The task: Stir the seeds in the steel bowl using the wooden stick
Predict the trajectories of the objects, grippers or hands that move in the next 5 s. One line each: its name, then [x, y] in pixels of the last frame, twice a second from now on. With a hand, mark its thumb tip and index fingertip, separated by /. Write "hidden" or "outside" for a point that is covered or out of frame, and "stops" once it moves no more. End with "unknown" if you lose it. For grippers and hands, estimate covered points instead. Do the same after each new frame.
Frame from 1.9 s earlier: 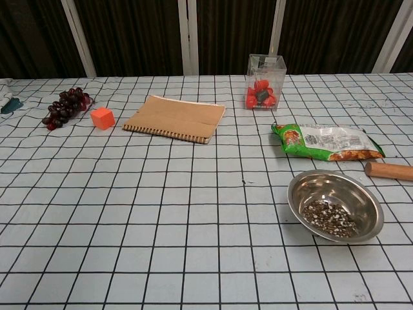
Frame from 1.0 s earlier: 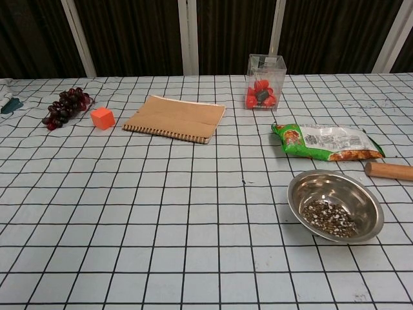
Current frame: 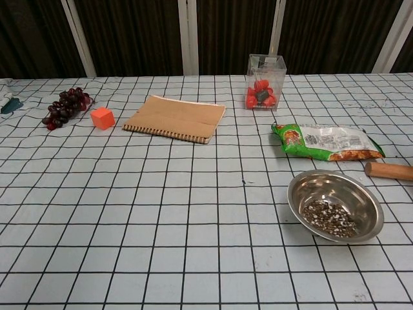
wooden stick: [395, 172] [395, 172] [395, 172] [395, 172] [395, 172] [396, 173] [397, 177] [397, 177] [398, 153] [405, 92] [411, 76]
robot hand with orange fingertips: outside [412, 165]/[405, 141] [412, 181]/[404, 156] [412, 185]/[405, 160] [412, 187]/[404, 166] [412, 187]/[406, 169] [412, 188]/[409, 172] [412, 188]/[411, 173] [412, 168]/[412, 150] outside outside

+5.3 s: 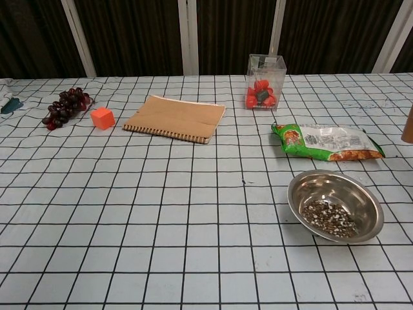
wooden stick: [410, 126] [403, 123] [393, 110] [380, 108] [380, 111] [384, 119] [381, 128] [376, 136] [374, 141] [375, 128] [370, 133]
robot hand with orange fingertips: outside outside outside [403, 69]/[398, 58] [399, 72]/[404, 61] [403, 85]/[408, 73] [396, 101]/[403, 88] [385, 117]/[397, 106] [380, 126]/[396, 116] [384, 107]/[398, 98] [377, 114]/[393, 104]

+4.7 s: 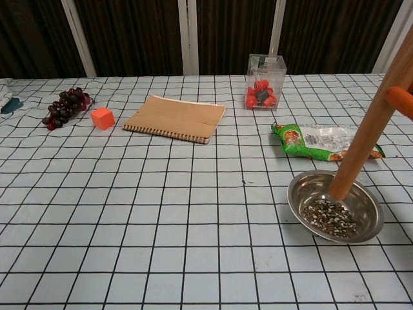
wooden stick: [376, 119] [365, 142] [364, 141] [368, 123] [363, 145] [365, 131] [393, 99] hidden [401, 138] [399, 166] [395, 168]
robot hand with orange fingertips: [388, 94]/[400, 85] [370, 127]/[388, 116] [368, 126]/[387, 116] [373, 109]/[391, 99] [367, 131]/[385, 121] [368, 118]/[388, 105] [398, 74]/[406, 67] outside outside [412, 178]/[412, 158] [411, 179]/[405, 161]

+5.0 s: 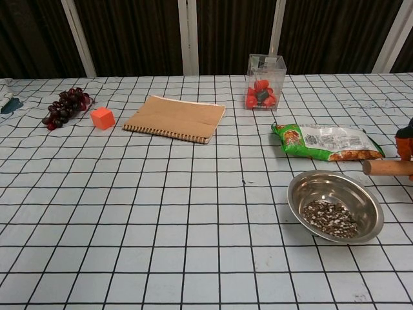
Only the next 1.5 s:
wooden stick: [395, 168] [392, 172] [391, 177] [392, 180]
robot hand with orange fingertips: [411, 179]/[405, 161] [412, 173]/[397, 154] [412, 169]/[392, 150] outside

